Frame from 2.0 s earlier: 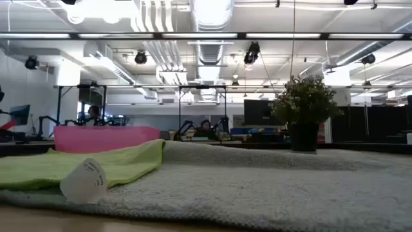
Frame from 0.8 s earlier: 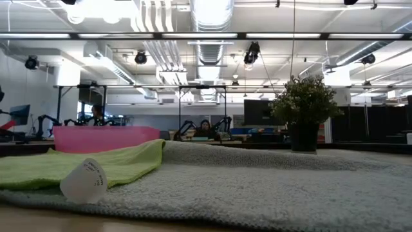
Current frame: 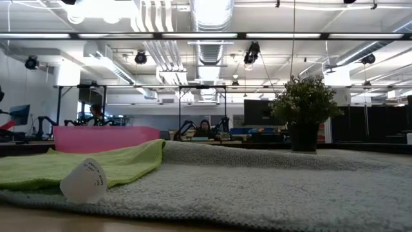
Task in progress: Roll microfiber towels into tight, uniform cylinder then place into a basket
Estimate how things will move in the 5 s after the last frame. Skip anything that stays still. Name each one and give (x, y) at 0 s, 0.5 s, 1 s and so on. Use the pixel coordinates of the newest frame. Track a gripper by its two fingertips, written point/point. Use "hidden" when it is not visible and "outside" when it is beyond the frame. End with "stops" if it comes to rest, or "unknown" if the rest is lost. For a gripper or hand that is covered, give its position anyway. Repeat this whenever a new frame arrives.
gray microfiber towel: (248, 183) (248, 183) (248, 183) (248, 183) (248, 183) (248, 183) (248, 183) (248, 183) (257, 178) (270, 172) (287, 165)
green microfiber towel: (79, 165) (79, 165) (79, 165) (79, 165) (79, 165) (79, 165) (79, 165) (79, 165) (80, 166) (83, 166) (87, 167)
robot's left gripper: outside outside outside outside outside outside outside outside outside (204, 46)/(205, 35) (190, 95)/(190, 86)
robot's right gripper: outside outside outside (262, 20)/(264, 27) (325, 75)/(330, 89) (335, 122)/(342, 132) (351, 152)/(349, 159) (348, 161)/(348, 163) (343, 132)/(343, 132) (350, 120)/(350, 120) (345, 98)/(345, 98)

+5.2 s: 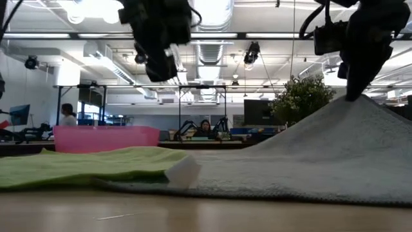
gray microfiber towel: (294, 162) (296, 161) (298, 160) (299, 159) (299, 159) (300, 159) (303, 159) (306, 158) (310, 157) (312, 154) (312, 152)
green microfiber towel: (88, 167) (89, 167) (90, 167) (91, 167) (91, 167) (88, 167) (77, 166) (59, 167) (41, 167) (33, 168) (33, 168)
robot's left gripper: (164, 77)/(161, 66) (86, 120)/(79, 108) outside (52, 111)/(43, 100) (103, 144)/(100, 136) outside (74, 114)/(64, 108) (18, 178)/(0, 176) outside (70, 91)/(59, 83) (194, 95)/(195, 89)
robot's right gripper: (349, 105)/(349, 105) (344, 106)/(344, 106) (342, 107)/(342, 107) (342, 107)/(342, 107) (341, 107)/(341, 107) (343, 108)/(343, 108) (344, 110)/(344, 110) (343, 108)/(343, 108) (337, 107)/(337, 107) (316, 98)/(316, 98) (315, 88)/(315, 88)

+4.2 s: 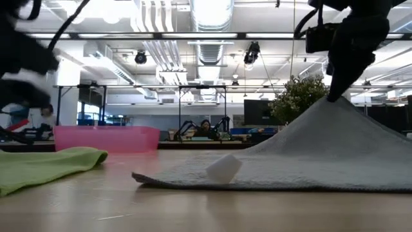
gray microfiber towel: (312, 156) (312, 153) (313, 151) (313, 144) (315, 137) (316, 138) (316, 138) (316, 139) (310, 140) (300, 140) (291, 139)
robot's left gripper: outside (146, 68)/(146, 60) (208, 117)/(208, 111) (235, 109)/(234, 100) (254, 113)/(253, 102) (224, 134)/(223, 125) (203, 147)/(200, 140) (205, 144)/(203, 139) (202, 143)/(202, 143) (198, 111)/(198, 111) (190, 106)/(190, 106)
robot's right gripper: (329, 104)/(329, 104) (317, 95)/(317, 95) (316, 88)/(316, 88) (312, 83)/(312, 83) (300, 61)/(300, 61) (317, 73)/(317, 73) (318, 74)/(318, 74) (318, 74)/(318, 75) (319, 77)/(319, 77) (327, 93)/(327, 93) (343, 110)/(343, 110)

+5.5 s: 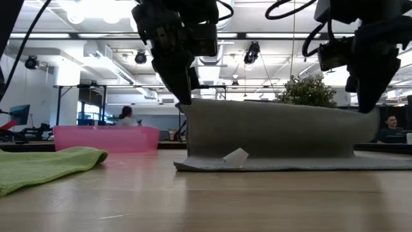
gray microfiber towel: (282, 138) (286, 142) (287, 144) (288, 145) (288, 146) (288, 147) (289, 148) (290, 150) (294, 155) stops
robot's left gripper: (185, 104)/(185, 104) (194, 115)/(194, 115) (181, 128)/(181, 128) (185, 125)/(185, 125) (186, 120)/(186, 120) (181, 129)/(181, 129) (178, 128)/(178, 128) (187, 124)/(187, 124) (182, 124)/(177, 112) (199, 108)/(196, 98) (205, 91)/(206, 84)
robot's right gripper: (365, 119)/(365, 119) (378, 127)/(378, 127) (376, 126)/(376, 126) (381, 139)/(381, 139) (397, 138)/(397, 138) (402, 144)/(402, 144) (404, 140)/(404, 140) (403, 141)/(403, 145) (401, 138)/(400, 147) (400, 137)/(403, 146) (381, 115)/(388, 127)

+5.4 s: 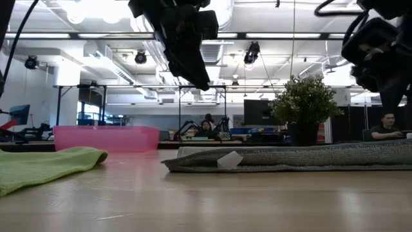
gray microfiber towel: (295, 157) (295, 158) (295, 159) (295, 159) (288, 159) (279, 154) (300, 125) (315, 97) (331, 70) (317, 58) (306, 52)
robot's left gripper: (205, 89)/(205, 82) (204, 77)/(204, 69) (201, 71)/(202, 61) (209, 65)/(210, 54) (207, 72)/(209, 63) (222, 60)/(225, 50) (247, 43)/(243, 27) (258, 3)/outside outside outside outside
robot's right gripper: (393, 119)/outside outside (406, 168)/outside (404, 167)/outside (402, 176)/outside (381, 141)/(381, 141) (346, 49)/(346, 49) outside outside outside outside

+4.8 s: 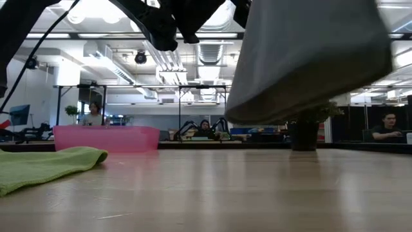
gray microfiber towel: (309, 52) (302, 53) (303, 51) (315, 55) (327, 57) (324, 58) (322, 59) (331, 58) (330, 58) (326, 62) (323, 65)

